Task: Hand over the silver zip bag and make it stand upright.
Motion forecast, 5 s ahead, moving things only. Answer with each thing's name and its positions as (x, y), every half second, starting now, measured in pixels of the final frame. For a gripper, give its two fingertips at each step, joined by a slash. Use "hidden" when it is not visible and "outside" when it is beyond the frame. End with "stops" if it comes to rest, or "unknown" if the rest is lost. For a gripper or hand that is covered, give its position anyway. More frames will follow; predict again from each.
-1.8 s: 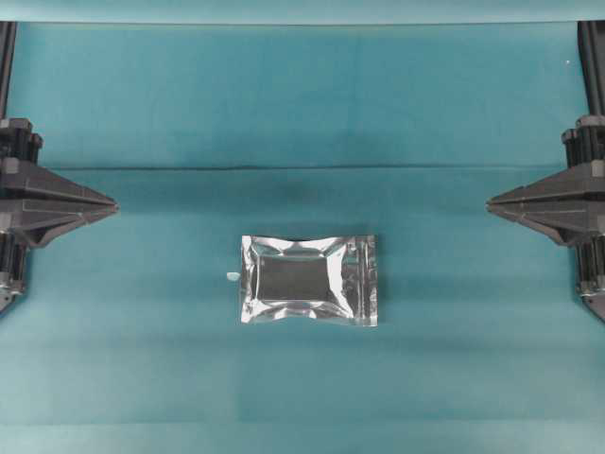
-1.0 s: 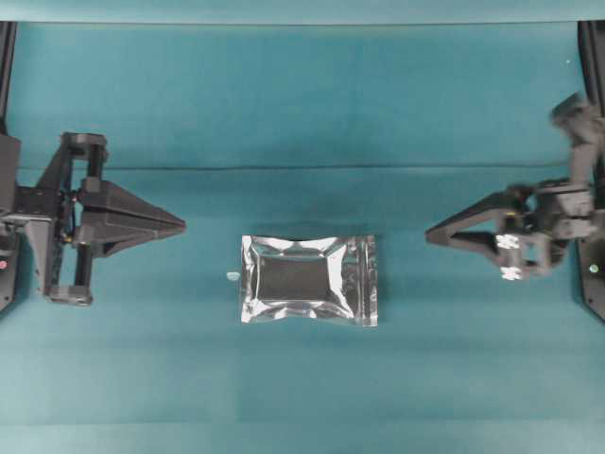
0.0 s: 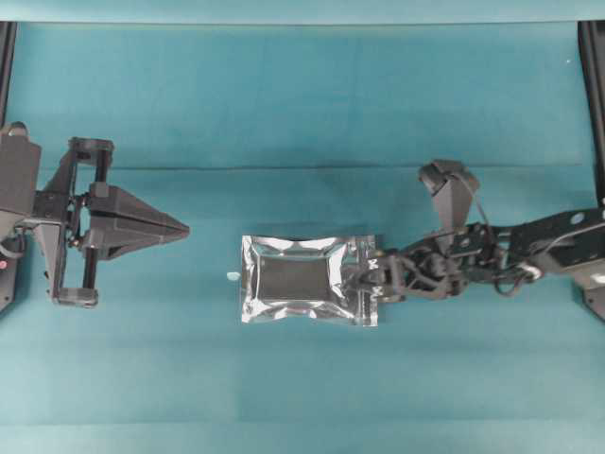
silver zip bag: (308, 280) (308, 280) (307, 279) (304, 280) (303, 279) (310, 274) (311, 261) (305, 248) (306, 247) (307, 249) (308, 252)
left gripper: (189, 229)/(189, 233) (189, 230)/(189, 233) (189, 230)/(189, 234) (188, 230)/(188, 234) (188, 230)/(188, 234) (186, 230)/(186, 234) (176, 230)/(176, 234) stops
right gripper: (342, 273)/(346, 281) (333, 277)/(336, 282) (331, 278)/(333, 282) (332, 278)/(333, 282) (326, 268)/(328, 272) (316, 256)/(319, 260) (311, 248)/(313, 252) (308, 236)/(309, 241) (308, 236)/(309, 240) (308, 240)/(309, 245) (308, 245)/(309, 250)

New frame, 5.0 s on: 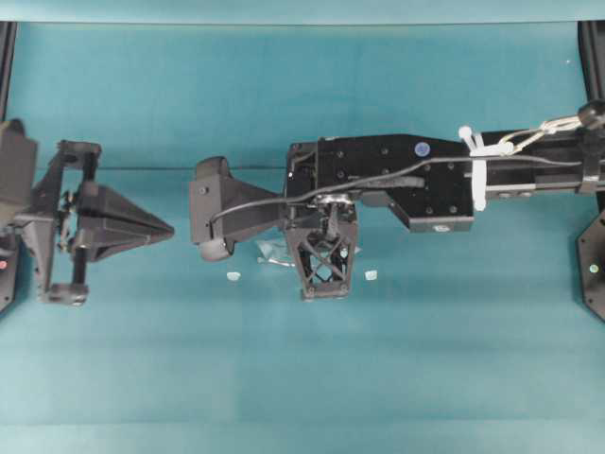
left gripper: (174, 230)/(174, 234) (208, 223)/(208, 259) (244, 217)/(243, 279) (282, 214)/(283, 276) (305, 218)/(308, 280) (311, 233)/(314, 270) (310, 242)/(313, 262) stops
right gripper: (308, 245)/(309, 250) (310, 247)/(311, 251) (311, 248)/(312, 253) (311, 248)/(312, 253) (311, 248)/(312, 253) (311, 247)/(312, 252) (312, 245)/(313, 251) (313, 233)/(314, 256) (311, 208)/(312, 258) (329, 189)/(329, 252) (359, 187)/(358, 250)

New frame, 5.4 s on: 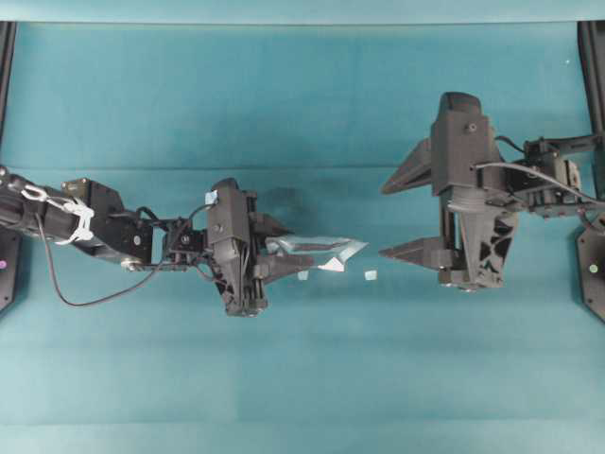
right gripper: (381, 191)/(379, 253) (385, 192)/(382, 253) (384, 193)/(382, 254) (384, 195)/(382, 255) (386, 196)/(384, 256) (385, 197)/(383, 258) (386, 199)/(383, 259) (386, 201)/(384, 261) stops

